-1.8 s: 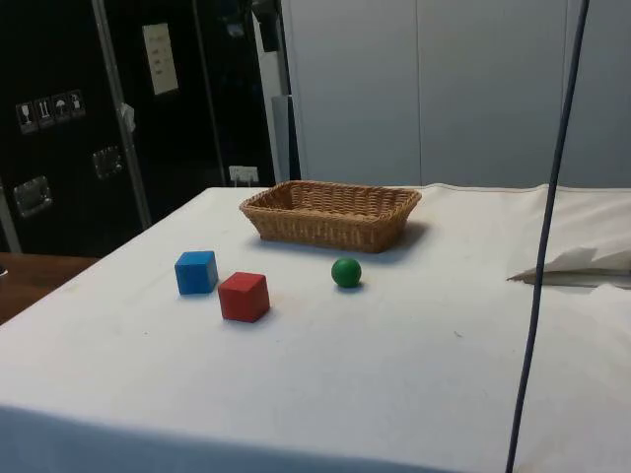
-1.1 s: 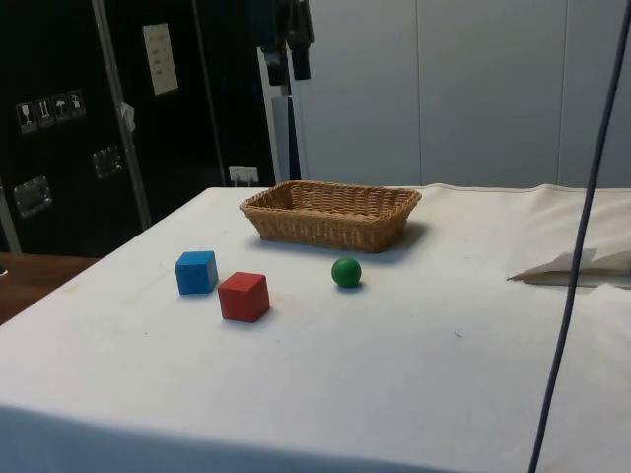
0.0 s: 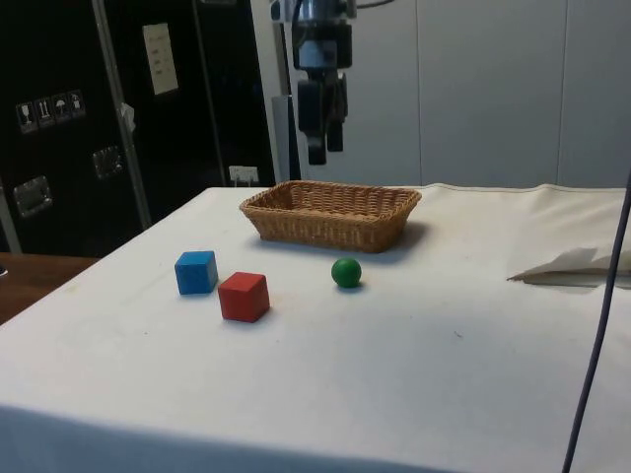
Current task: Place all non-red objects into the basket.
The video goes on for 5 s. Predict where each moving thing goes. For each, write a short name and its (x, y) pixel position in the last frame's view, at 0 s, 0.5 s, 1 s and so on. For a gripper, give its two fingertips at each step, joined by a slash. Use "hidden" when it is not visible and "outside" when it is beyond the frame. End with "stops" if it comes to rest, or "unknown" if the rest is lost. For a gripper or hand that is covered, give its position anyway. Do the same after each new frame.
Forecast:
green ball: (346, 272) (346, 272) (346, 272) (346, 272) (346, 272) (346, 272) (346, 273) (344, 270) (335, 242) (327, 212) (317, 177)
robot gripper: (317, 163)/(335, 150) (326, 193)/(341, 176) (334, 223)/(347, 203) (339, 248)/(350, 225) (343, 264)/(354, 239) (345, 279)/(355, 252) (345, 287)/(354, 264) (344, 287)/(350, 270) (336, 259)/(342, 243) (328, 227)/(333, 212) (317, 190)/(324, 178)

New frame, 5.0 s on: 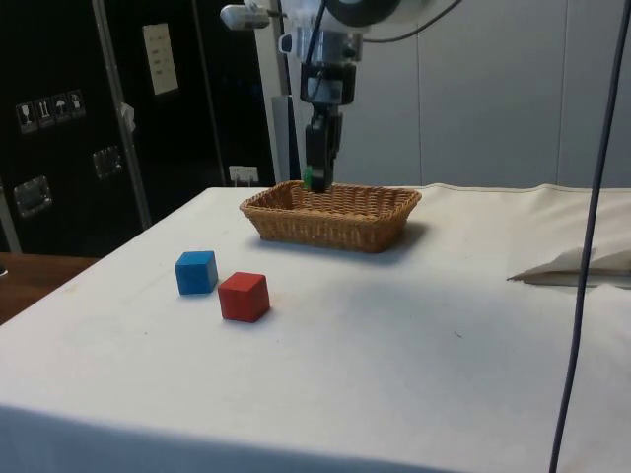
green ball: (317, 177) (318, 165) (320, 170) (323, 188) (321, 202) (318, 215) (317, 220) stops
robot gripper: (317, 190)/(324, 178) (320, 178)/(326, 167) (321, 183)/(327, 172) (322, 200)/(328, 190) (320, 207)/(328, 196) (317, 210)/(328, 199) (307, 194)/(321, 182) (283, 175)/(300, 165) (254, 175)/(275, 164) (227, 185)/(249, 173) (201, 198)/(223, 185)

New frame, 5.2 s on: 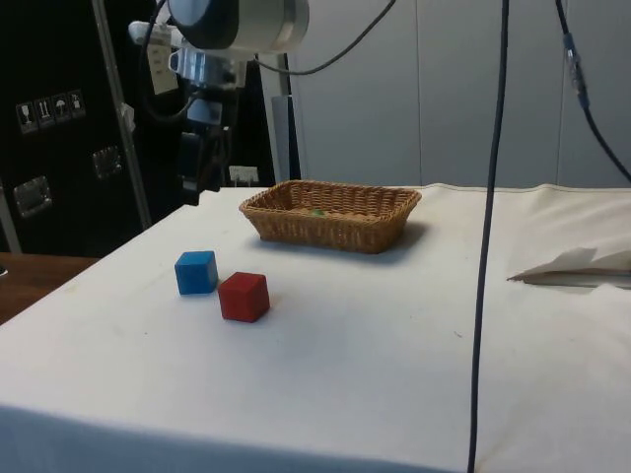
blue cube: (196, 272) (196, 272) (196, 272) (196, 272) (196, 272) (195, 274) (192, 278) (188, 252) (198, 223) (218, 197) (243, 178)
robot gripper: (190, 203)/(213, 189) (187, 222)/(208, 205) (183, 241)/(202, 221) (179, 260)/(197, 236) (179, 274)/(196, 249) (179, 286)/(195, 259) (181, 289)/(193, 265) (178, 261)/(191, 241) (188, 231)/(200, 214) (209, 204)/(220, 189) (234, 185)/(244, 171)

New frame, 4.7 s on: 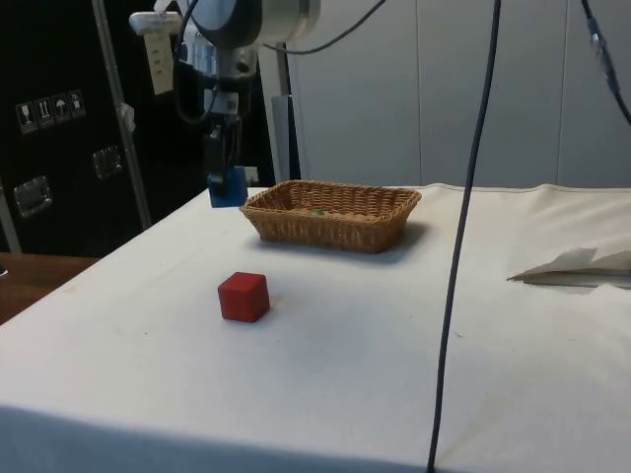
blue cube: (228, 187) (252, 172) (278, 158) (309, 155) (337, 162) (354, 183) (360, 205) (360, 208) stops
robot gripper: (219, 194)/(230, 180) (244, 178)/(254, 166) (271, 164)/(279, 153) (303, 159)/(310, 150) (332, 167)/(337, 157) (350, 189)/(355, 178) (355, 210)/(360, 199) (354, 213)/(359, 201) (353, 216)/(359, 202) (348, 209)/(355, 196) (335, 187)/(344, 175)

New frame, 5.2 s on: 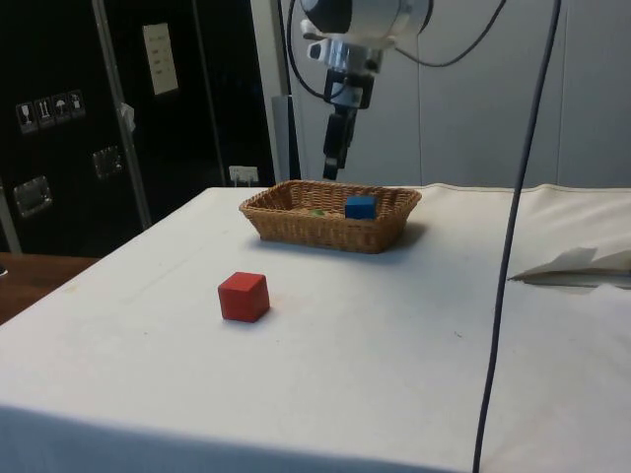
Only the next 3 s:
robot gripper: (329, 178)/(339, 167) (309, 177)/(319, 165) (287, 177)/(299, 165) (263, 181)/(277, 168) (242, 178)/(259, 166) (231, 169)/(250, 158) (228, 161)/(249, 150)

